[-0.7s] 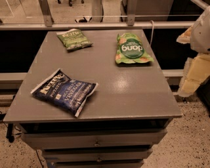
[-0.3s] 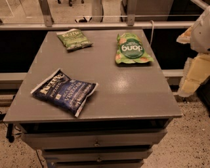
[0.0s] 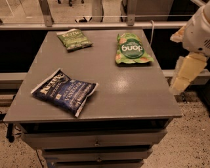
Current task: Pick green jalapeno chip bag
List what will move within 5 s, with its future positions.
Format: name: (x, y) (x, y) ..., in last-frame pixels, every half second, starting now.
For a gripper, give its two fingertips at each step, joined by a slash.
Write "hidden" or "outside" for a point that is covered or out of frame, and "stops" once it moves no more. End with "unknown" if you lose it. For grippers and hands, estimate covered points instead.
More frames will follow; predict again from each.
robot gripper: (173, 92)/(171, 38) (137, 80)/(140, 32) (116, 71)/(123, 28) (103, 63)/(115, 25) (91, 55)/(107, 23) (76, 46)/(96, 22) (68, 44)/(88, 24) (65, 46)/(84, 26) (65, 51)/(84, 30) (68, 52)/(84, 32) (71, 49)/(82, 35)

